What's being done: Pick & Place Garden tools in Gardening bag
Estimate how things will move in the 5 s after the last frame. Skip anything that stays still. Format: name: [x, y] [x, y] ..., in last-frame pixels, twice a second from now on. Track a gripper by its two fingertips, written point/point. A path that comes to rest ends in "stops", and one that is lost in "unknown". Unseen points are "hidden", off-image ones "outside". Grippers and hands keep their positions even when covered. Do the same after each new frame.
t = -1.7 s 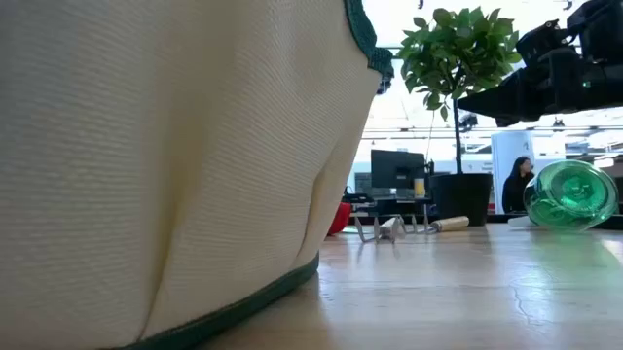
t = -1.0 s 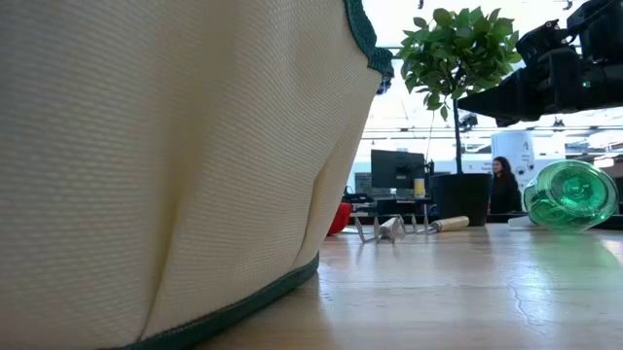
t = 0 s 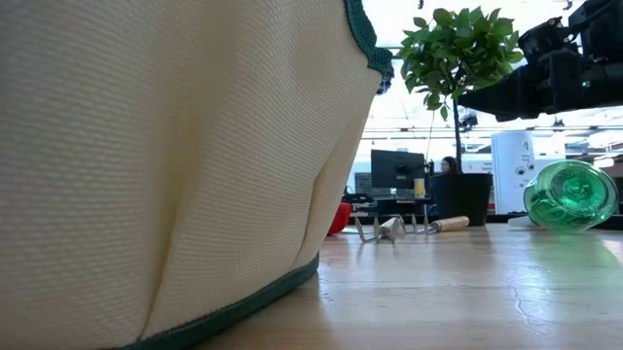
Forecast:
robot's left gripper: [165, 130]/[150, 111] [165, 130]/[150, 111] [167, 132]/[161, 101] [173, 86]/[158, 51] [168, 63]/[146, 28] stops
robot's right gripper: [456, 102]/[456, 102] [462, 111]/[462, 111] outside [458, 101]/[456, 104] [431, 166]/[419, 163] [413, 195]/[396, 190] [340, 178]/[330, 171] [323, 220]/[312, 204] [320, 212]/[319, 211] [322, 205]/[322, 205] [321, 171]/[321, 171]

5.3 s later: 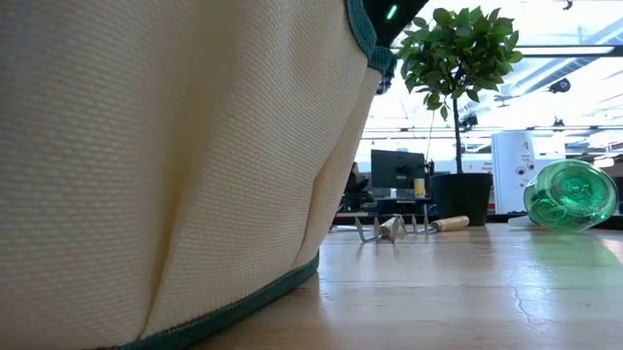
beige canvas gardening bag: [146, 146] [146, 146] [146, 146] [146, 146] [146, 146] [146, 146] [146, 146] [145, 145] [142, 142] [139, 140] [173, 143]
robot's right gripper: [321, 84]/[321, 84] outside outside outside outside outside outside outside outside outside [291, 62]/[291, 62]

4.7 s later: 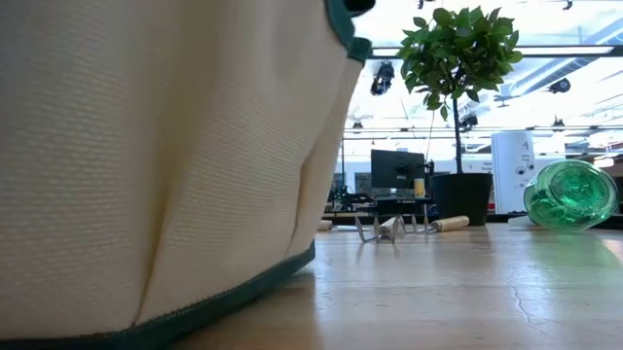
beige canvas gardening bag: [138, 139] [196, 146] [253, 153] [311, 160] stops
small metal hand rake: [380, 229] [392, 229] [404, 228] [417, 227] [422, 227] stops
robot's right gripper: [261, 6]/[261, 6] [303, 109]/[303, 109] [330, 143]/[330, 143] [362, 137]/[362, 137] [353, 139]/[353, 139] [354, 153]/[354, 153] [351, 152]/[350, 152] [354, 152]/[345, 149] [347, 123]/[341, 122] [348, 61]/[346, 63] [396, 19]/[397, 20]

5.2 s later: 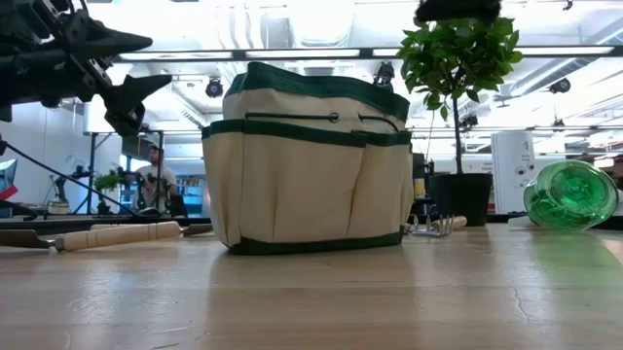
robot's right gripper: [420, 17]/[422, 19] [447, 28]/[449, 31] [468, 68]/[471, 69] [497, 106]/[500, 107] [536, 148]/[540, 148] [543, 171]/[543, 171] [558, 188]/[558, 188] [536, 201]/[536, 201] [533, 202]/[533, 202] [545, 201]/[545, 201] [505, 201]/[505, 201]

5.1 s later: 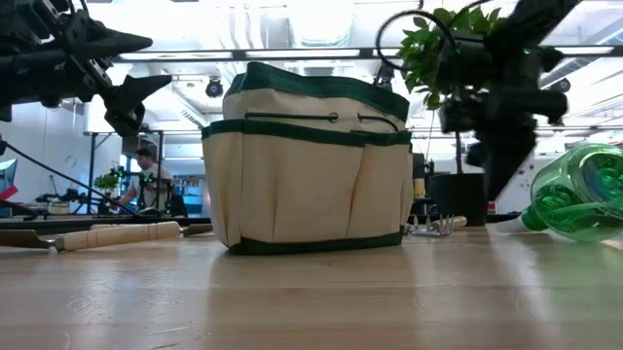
green spray bottle: [578, 195] [578, 195] [578, 195] [578, 195] [580, 195] [579, 195] [576, 194] [582, 193] [582, 191] [560, 163] [513, 115]
robot's right gripper: [488, 196]/[488, 196] [484, 163]/[483, 164] [498, 187]/[487, 190] [507, 210]/[495, 211] [516, 226]/[506, 227] [516, 232]/[510, 232] [517, 232]/[517, 232] [525, 229]/[525, 229] [514, 213]/[514, 213] [487, 172]/[487, 172] [446, 125]/[446, 125]

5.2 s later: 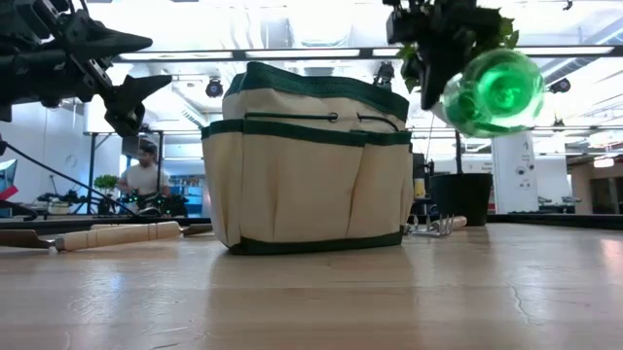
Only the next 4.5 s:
green spray bottle: [490, 94] [442, 58] [393, 28] [348, 30] [306, 80] [296, 88] [299, 94] [317, 110] [335, 125] [337, 130]
robot's right gripper: [427, 105]/[427, 105] [389, 56]/[389, 56] [345, 15]/[345, 15] [304, 12]/[304, 12] [274, 43]/[274, 43] [276, 34]/[276, 34] [297, 17]/[297, 17] [329, 32]/[329, 32] [346, 53]/[346, 53] [347, 57]/[347, 56]

